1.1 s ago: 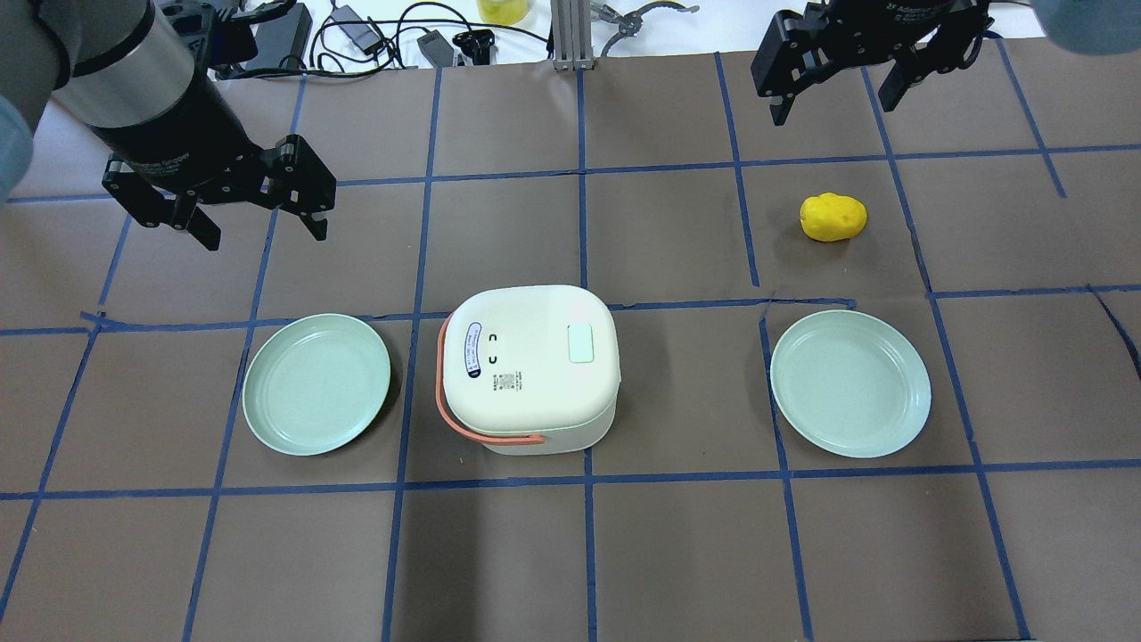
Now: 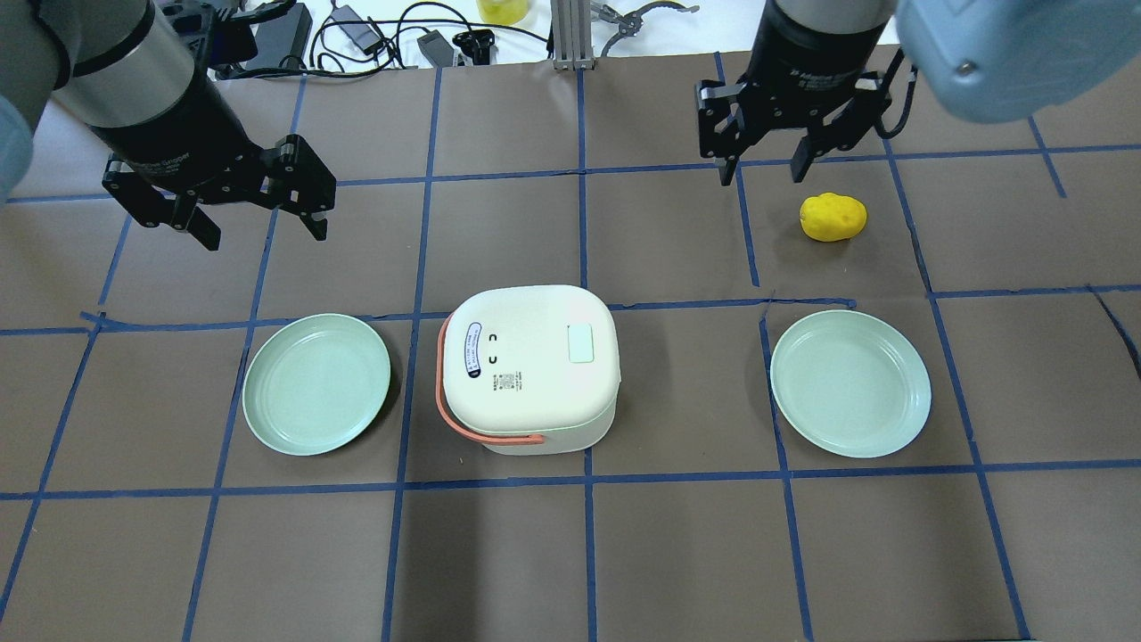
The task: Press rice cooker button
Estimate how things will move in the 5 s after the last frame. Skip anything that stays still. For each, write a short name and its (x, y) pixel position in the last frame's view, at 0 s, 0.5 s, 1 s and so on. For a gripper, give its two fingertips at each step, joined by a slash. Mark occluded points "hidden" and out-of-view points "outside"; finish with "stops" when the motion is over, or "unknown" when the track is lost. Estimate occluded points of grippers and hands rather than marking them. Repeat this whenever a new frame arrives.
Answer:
white rice cooker lid: (530, 358) (530, 358) (530, 358) (530, 358) (530, 358) (530, 358) (530, 358) (530, 358) (529, 356) (512, 344) (462, 328)
robot's right gripper: (726, 176)/(797, 173) (651, 273)/(687, 269) (610, 305)/(629, 304) (598, 315)/(605, 315) (591, 318)/(594, 318) (581, 330)/(585, 330) (578, 342)/(581, 342) (577, 345)/(581, 345) (577, 341)/(583, 341) (587, 294)/(641, 296) (638, 203)/(730, 205)

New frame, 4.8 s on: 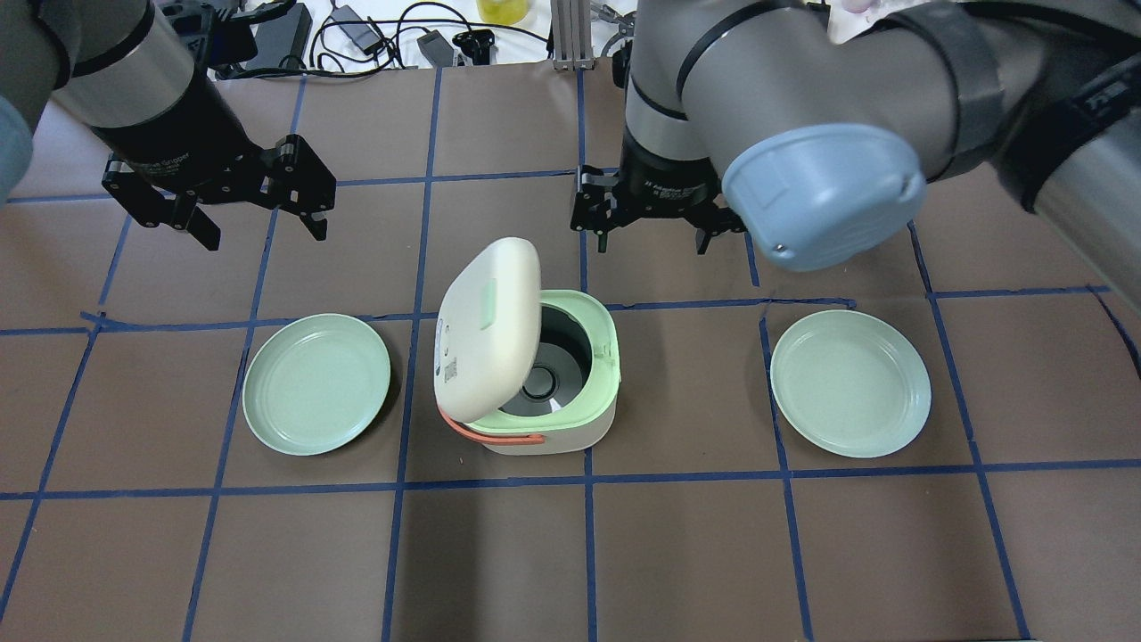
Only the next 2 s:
white rice cooker lid: (487, 330) (436, 325) stops
robot's right gripper: (606, 247)/(692, 250) (685, 165)/(780, 163) (774, 117)/(876, 109) (786, 94)/(889, 86) (785, 92)/(888, 84)

